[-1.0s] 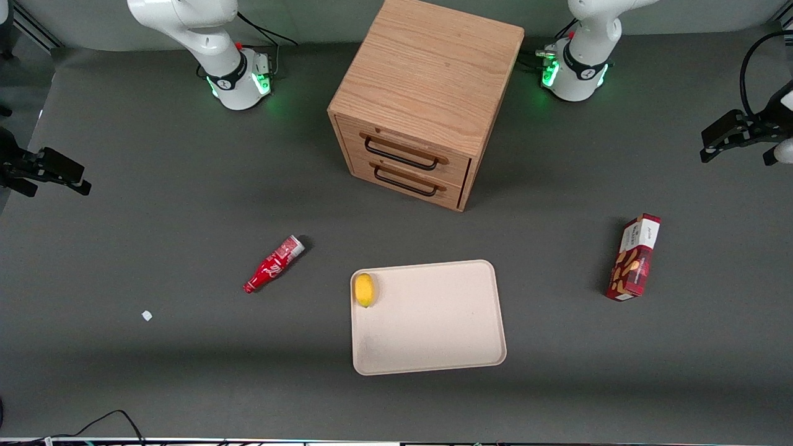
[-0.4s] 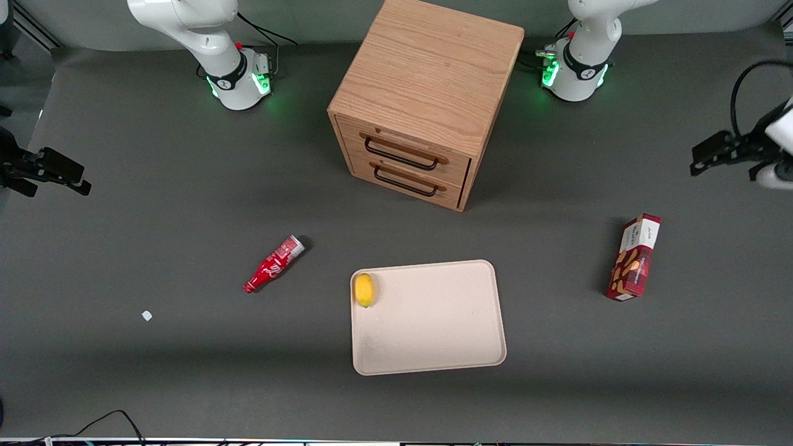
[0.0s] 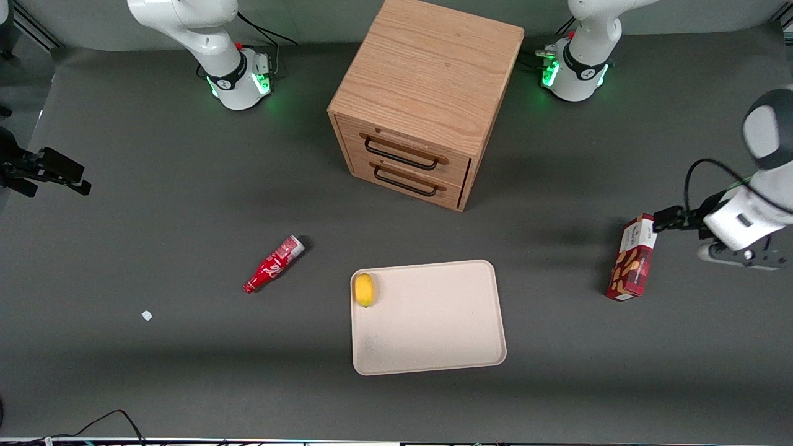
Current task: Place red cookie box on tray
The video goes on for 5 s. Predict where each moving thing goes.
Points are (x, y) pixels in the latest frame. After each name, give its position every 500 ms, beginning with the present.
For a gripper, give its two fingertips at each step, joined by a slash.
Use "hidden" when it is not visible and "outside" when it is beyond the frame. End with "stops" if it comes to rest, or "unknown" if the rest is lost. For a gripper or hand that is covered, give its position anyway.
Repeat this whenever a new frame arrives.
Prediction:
red cookie box: (633, 256) (633, 256) (633, 256) (634, 257) (646, 256) (626, 263) (575, 280) (524, 296) (507, 301) (497, 303) (487, 306)
gripper: (655, 230)/(697, 236) (630, 244)/(669, 253) (619, 252)/(656, 261) (629, 256)/(643, 260) (638, 256)/(646, 258) (666, 248)/(674, 250) (619, 275)/(627, 276) (521, 297)/(528, 297) (490, 299)/(497, 298) (487, 308)/(493, 308) (482, 309)/(495, 307)

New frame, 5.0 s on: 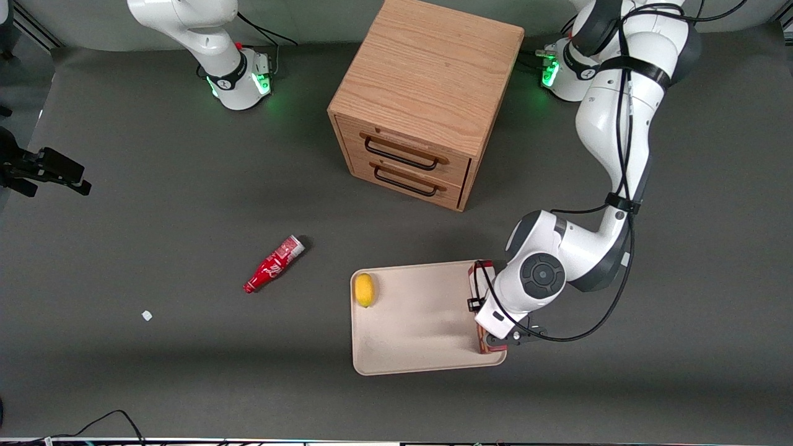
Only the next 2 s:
gripper: (483, 308)/(494, 307) (482, 317)/(518, 311) (604, 284)/(647, 275) (692, 214)/(742, 208) (693, 184)/(745, 178)

